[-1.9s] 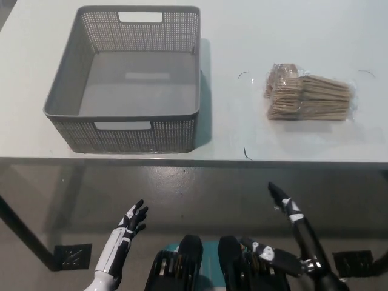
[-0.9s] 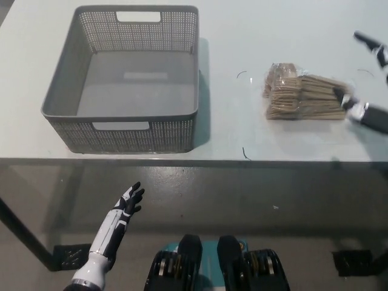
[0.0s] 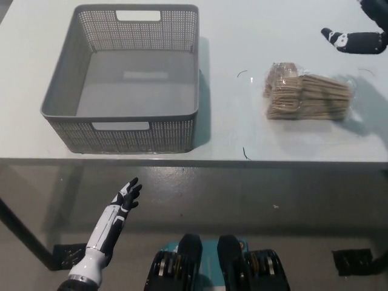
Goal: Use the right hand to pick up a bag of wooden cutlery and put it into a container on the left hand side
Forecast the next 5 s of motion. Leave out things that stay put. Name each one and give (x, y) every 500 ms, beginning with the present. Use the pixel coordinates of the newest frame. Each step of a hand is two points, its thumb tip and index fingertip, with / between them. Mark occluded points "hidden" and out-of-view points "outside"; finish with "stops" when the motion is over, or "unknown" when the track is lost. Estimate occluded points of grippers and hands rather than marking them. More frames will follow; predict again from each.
bag of wooden cutlery: (308, 95) (308, 95) (308, 95) (308, 95) (308, 95) (308, 97) (308, 98) (307, 98) (304, 100) (299, 102) (289, 103)
left hand: (130, 195)/(136, 179) (130, 190)/(136, 173) (130, 188)/(137, 172) (131, 188)/(137, 172) (132, 188)/(139, 172) (133, 185)/(140, 169) (133, 180)/(140, 165) (134, 175)/(141, 160) (138, 168)/(146, 153) (145, 167)/(153, 151) (149, 159)/(157, 144)
right hand: (323, 31)/(336, 0) (312, 54)/(319, 21) (308, 60)/(309, 27) (320, 34)/(316, 9) (314, 71)/(310, 46) (311, 90)/(308, 64) (317, 104)/(313, 78) (331, 111)/(328, 83) (324, 113)/(325, 84) (306, 111)/(307, 81) (287, 114)/(288, 82)

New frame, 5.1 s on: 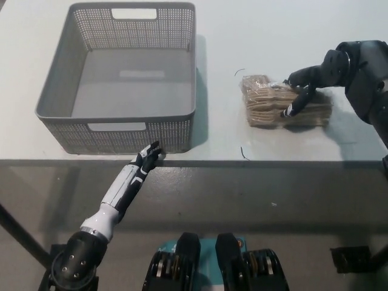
bag of wooden cutlery: (286, 104) (286, 97) (288, 77) (293, 40) (251, 1) (150, 13) (138, 69) (133, 92) stops
left hand: (150, 158)/(158, 142) (150, 159)/(158, 145) (150, 158)/(158, 143) (150, 158)/(158, 143) (150, 161)/(158, 147) (153, 169)/(161, 155) (148, 183)/(160, 168) (138, 198)/(152, 181) (137, 206)/(150, 189) (135, 207)/(149, 191) (133, 207)/(145, 190)
right hand: (283, 115)/(284, 82) (286, 104)/(286, 72) (289, 82)/(297, 52) (299, 42)/(317, 23) (256, 0)/(274, 0) (147, 4)/(167, 0) (126, 25)/(143, 0) (142, 23)/(167, 0) (190, 49)/(209, 0) (235, 206)/(258, 148) (240, 235)/(275, 177)

